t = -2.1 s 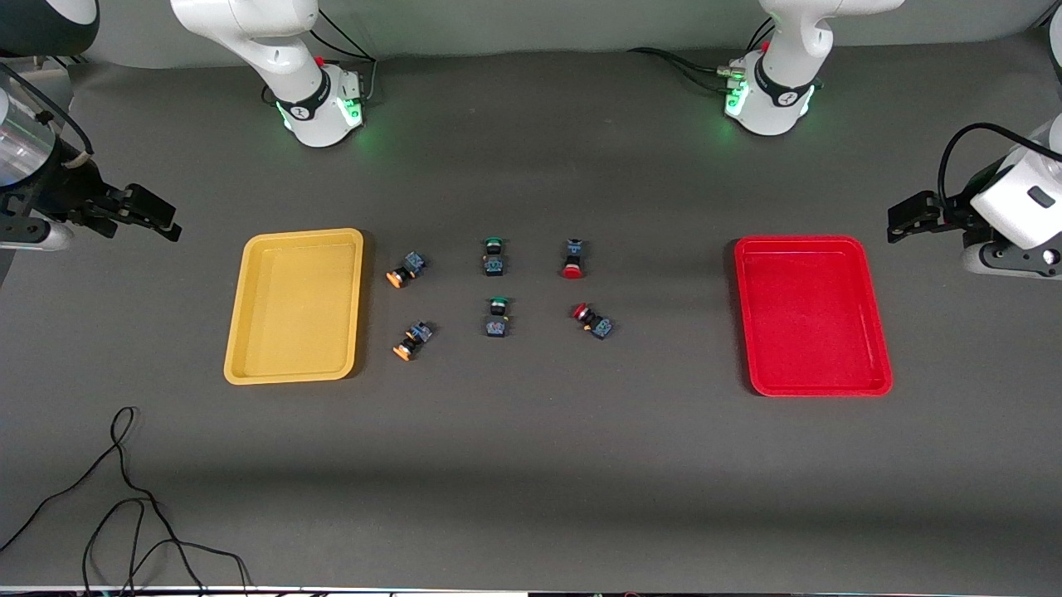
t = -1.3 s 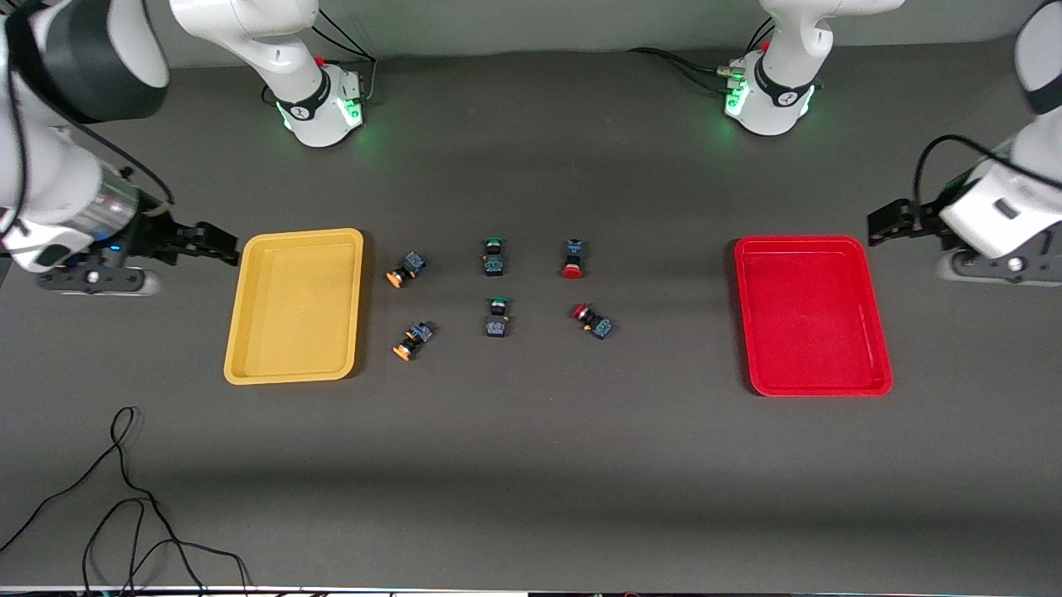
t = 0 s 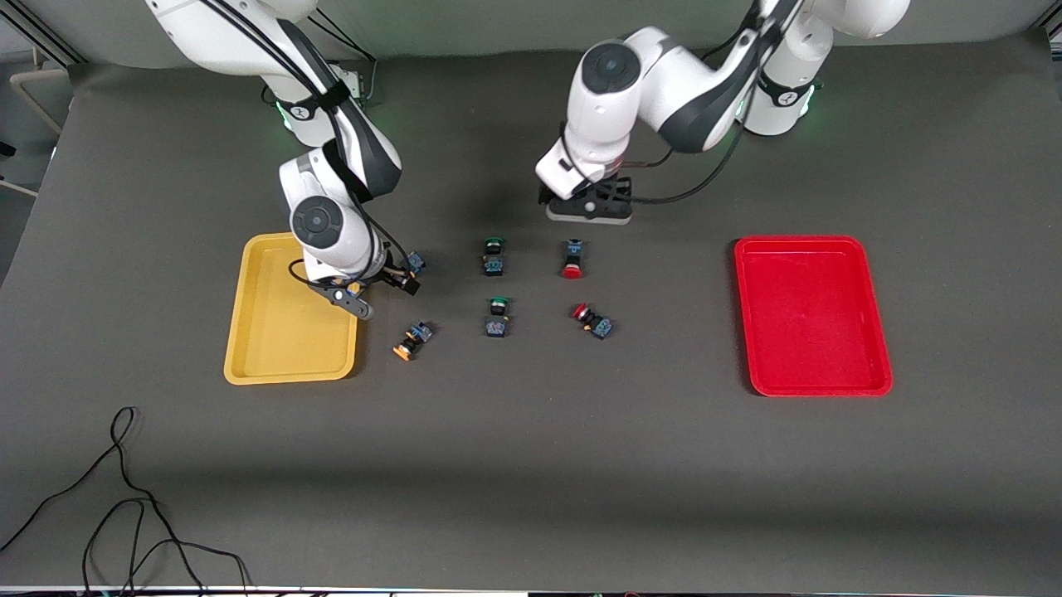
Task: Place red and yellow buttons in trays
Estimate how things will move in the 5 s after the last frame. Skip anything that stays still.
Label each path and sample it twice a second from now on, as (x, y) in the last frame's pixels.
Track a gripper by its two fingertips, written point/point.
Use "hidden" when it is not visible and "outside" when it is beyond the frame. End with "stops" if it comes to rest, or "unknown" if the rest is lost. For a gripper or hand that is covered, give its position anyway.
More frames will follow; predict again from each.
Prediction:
yellow push button: (405, 270) (405, 270) (405, 270) (405, 270) (399, 270) (388, 269) (349, 265) (303, 261) (287, 263) (289, 264) hidden
red push button: (573, 259) (573, 259) (573, 259) hidden hidden (770, 307) stops
robot's left gripper: (555, 213)/(603, 216) (550, 248)/(592, 251) (560, 256)/(583, 257) (572, 265)/(587, 265) (705, 296)/(723, 294) (776, 308)/(793, 308) (763, 312)/(784, 313) (768, 313)/(819, 314) (677, 315)/(723, 298) (600, 329)/(632, 298) (595, 340)/(622, 312)
robot's right gripper: (372, 266)/(408, 288) (388, 262)/(420, 285) (401, 256)/(431, 279) (398, 260)/(425, 281) (404, 266)/(419, 277) (398, 264)/(412, 275) (301, 255)/(316, 268) (276, 253)/(289, 265) (281, 257)/(295, 268) (270, 252)/(300, 276) (298, 281)/(330, 305)

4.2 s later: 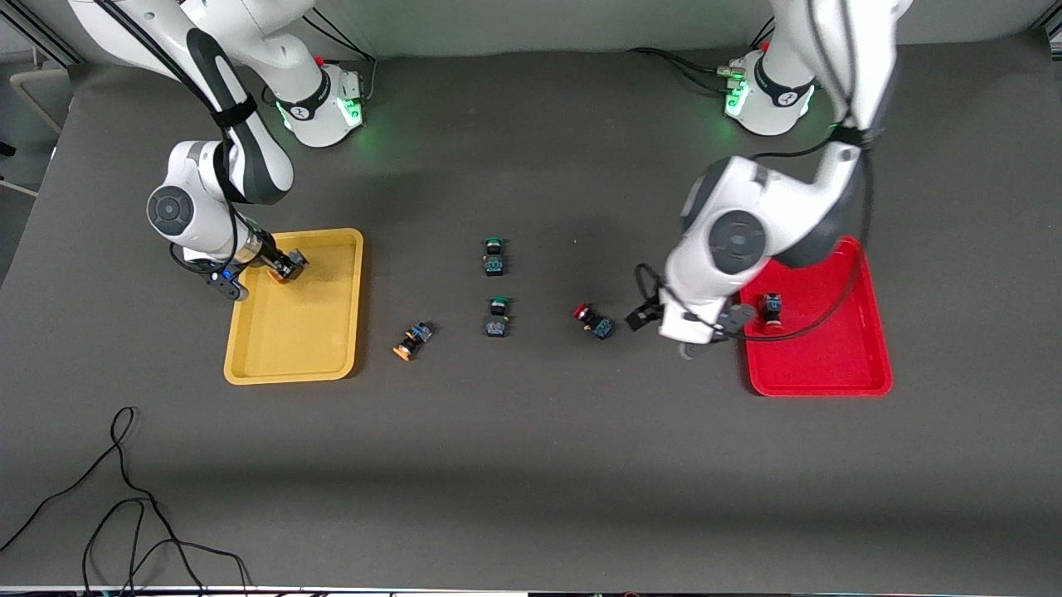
yellow push button: (413, 340) (413, 340) (413, 340) (413, 340) (413, 340) (413, 340) (382, 338) (314, 329) (302, 326) (311, 328) (312, 328)
red push button: (592, 320) (592, 320) (592, 320) (669, 317) (750, 314) (831, 310) (842, 312) stops
robot's left gripper: (640, 320)/(680, 294) (597, 337)/(626, 306) (598, 339)/(616, 320) (604, 342)/(617, 329) (698, 335)/(717, 325) (830, 330)/(852, 326) (833, 329)/(856, 329) (867, 320)/(921, 322) (914, 271)/(977, 279) (895, 242)/(962, 255) (882, 238)/(950, 248)
robot's right gripper: (278, 256)/(296, 271) (275, 259)/(305, 283) (308, 290)/(342, 313) (363, 315)/(398, 339) (391, 324)/(424, 348) (403, 332)/(421, 346) (392, 336)/(403, 345) (301, 320)/(312, 329) (303, 323)/(313, 331) (301, 323)/(320, 337) (263, 317)/(295, 336)

